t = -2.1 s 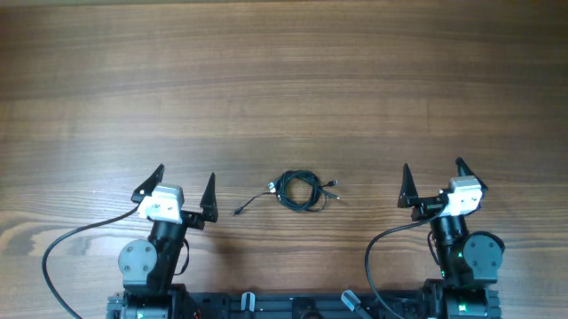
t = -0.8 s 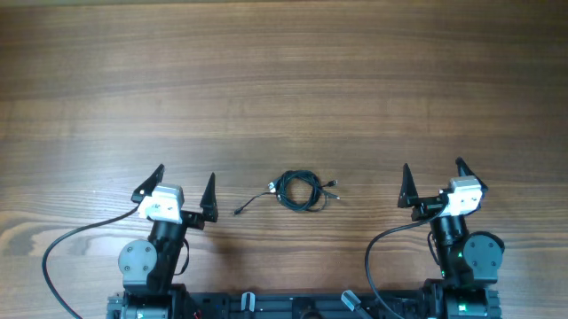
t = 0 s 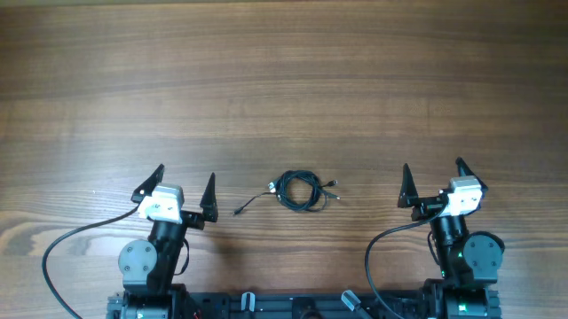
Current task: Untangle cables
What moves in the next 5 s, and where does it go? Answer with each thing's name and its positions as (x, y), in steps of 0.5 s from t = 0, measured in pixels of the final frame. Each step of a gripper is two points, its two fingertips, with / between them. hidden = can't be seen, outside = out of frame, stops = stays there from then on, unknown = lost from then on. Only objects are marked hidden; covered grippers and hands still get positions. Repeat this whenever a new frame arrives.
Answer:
robot's left gripper: (163, 166)/(211, 174) (163, 165)/(211, 174) (161, 163)/(209, 171) (147, 154)/(201, 164) (141, 150)/(200, 166) (171, 121)/(220, 140) (219, 130)/(262, 148) (249, 160)/(290, 179) (262, 157)/(299, 178) (271, 170)/(293, 183) (282, 175)/(283, 176)

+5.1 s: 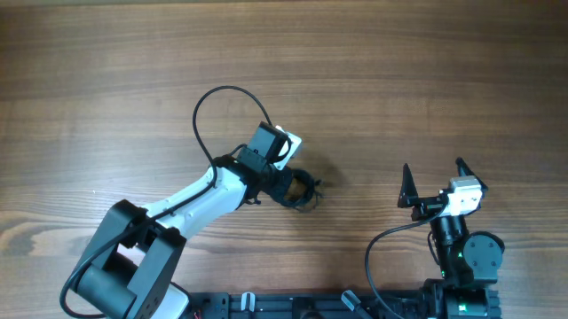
coiled black cable bundle: (294, 189) (285, 180) (277, 172) (271, 166) (270, 164) (269, 164) (271, 171) (272, 179) (272, 181) (272, 181) (270, 172)
robot's left gripper: (283, 174)/(283, 175) (265, 157)/(265, 157) (255, 165)/(255, 165) (248, 150)/(248, 151) (247, 162)/(247, 162) (245, 169)/(245, 169) (233, 188)/(264, 162) (225, 174)/(264, 161) (242, 176)/(268, 171) (251, 173)/(261, 171) (252, 171)/(253, 170)
robot's right gripper: (406, 165)/(455, 159) (406, 165)/(455, 159) (406, 165)/(455, 159) (406, 165)/(455, 159) (406, 165)/(455, 159) (406, 165)/(455, 159) (408, 161)/(439, 164) (379, 181)/(386, 180) (362, 203)/(369, 195) (359, 209)/(367, 197) (355, 209)/(366, 196)

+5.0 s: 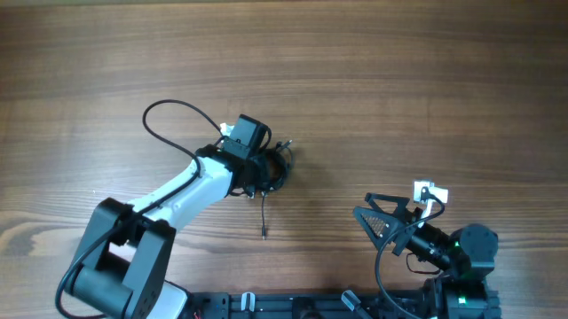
coiled black cable bundle: (270, 172) (268, 151) (268, 154) (267, 157) (267, 160) (265, 160) (266, 164) (269, 167) (280, 173) (296, 183) (298, 186)
robot's left gripper: (252, 171)/(253, 170) (248, 152)/(249, 152) (247, 144)/(248, 144) (257, 153)/(257, 153) (253, 173)/(254, 173) (253, 177)/(253, 176) (255, 181)/(255, 180) (255, 181)/(255, 180) (255, 175)/(256, 175) (276, 182)/(277, 182) (277, 183)/(278, 184)
robot's right gripper: (355, 209)/(366, 196) (356, 198)/(370, 187) (342, 199)/(357, 187) (305, 216)/(321, 200) (281, 212)/(296, 197) (280, 218)/(292, 206) (283, 212)/(286, 208) (284, 210)/(284, 209) (281, 207)/(281, 207) (292, 191)/(292, 191) (300, 179)/(300, 179)

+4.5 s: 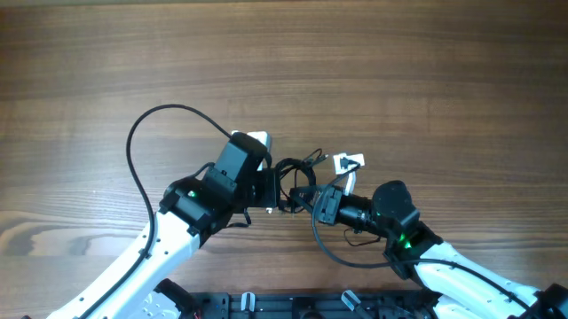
coiled black cable bundle: (296, 183) (298, 186) (294, 185) (280, 176) (267, 168) (270, 160) (279, 155) (291, 157) (295, 150) stops
robot's left gripper: (276, 182)/(277, 182) (277, 183)/(278, 184) (286, 184)/(287, 184) (295, 184)/(296, 184) (265, 169)/(266, 169) (241, 159)/(241, 158) (259, 166)/(259, 165) (273, 170)/(273, 170) (277, 152)/(277, 152) (276, 156)/(277, 156) (277, 166)/(277, 165)
robot's right gripper: (292, 191)/(292, 191) (300, 179)/(300, 179) (302, 183)/(303, 183) (300, 179)/(306, 184) (297, 170)/(311, 183) (305, 173)/(320, 195) (304, 164)/(309, 191) (298, 177)/(300, 190) (305, 177)/(311, 180) (306, 166)/(318, 183) (299, 166)/(305, 188)

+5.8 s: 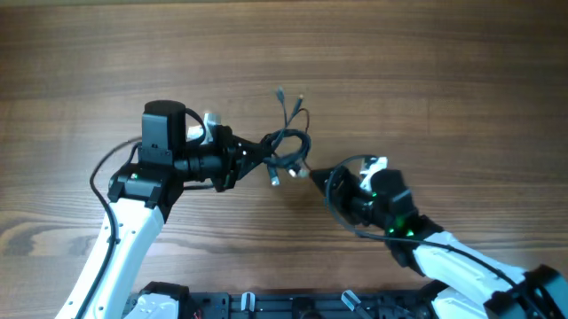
coiled black cable bundle: (288, 146) (293, 166) (299, 186) (304, 206) (308, 197) (315, 171) (313, 173) (311, 174) (281, 151) (277, 154) (289, 169)
robot's left gripper: (268, 152)/(269, 152) (274, 166)/(274, 166) (288, 181)/(288, 181) (290, 195)/(290, 196) (286, 182)/(304, 207) (269, 177)/(299, 157) (295, 187)/(308, 163) (302, 184)/(307, 176) (283, 165)/(284, 164) (256, 152)/(256, 152) (280, 162)/(281, 163)
robot's right gripper: (312, 174)/(329, 195) (308, 179)/(315, 185) (305, 187)/(309, 190) (304, 191)/(309, 190) (307, 186)/(308, 186) (323, 159)/(323, 160) (321, 162)/(322, 163) (320, 164)/(320, 165) (311, 175)/(326, 197) (309, 194)/(320, 182) (306, 202)/(315, 186)

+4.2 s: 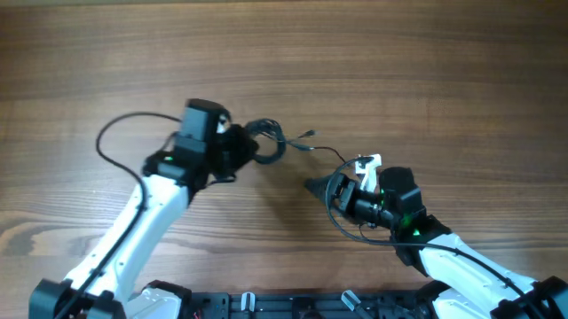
coiled black cable bundle: (269, 142) (282, 161) (292, 167) (290, 164) (292, 163) (299, 168) (303, 177) (279, 159) (281, 179) (287, 188) (287, 193)
robot's left gripper: (256, 146)/(256, 145) (266, 159)/(267, 159) (282, 159)/(283, 159) (284, 158)/(285, 158) (276, 158)/(276, 159) (303, 176)/(303, 176) (315, 187)/(315, 187) (272, 156)/(272, 156) (274, 184)/(274, 185) (283, 197)/(283, 197) (283, 191)/(286, 207)
robot's right gripper: (307, 185)/(325, 197) (311, 201)/(317, 180) (298, 202)/(306, 192) (304, 190)/(304, 189) (297, 188)/(297, 188) (305, 170)/(305, 170) (305, 169)/(309, 172) (302, 166)/(313, 174) (296, 183)/(314, 169) (297, 184)/(304, 172) (299, 186)/(299, 185)

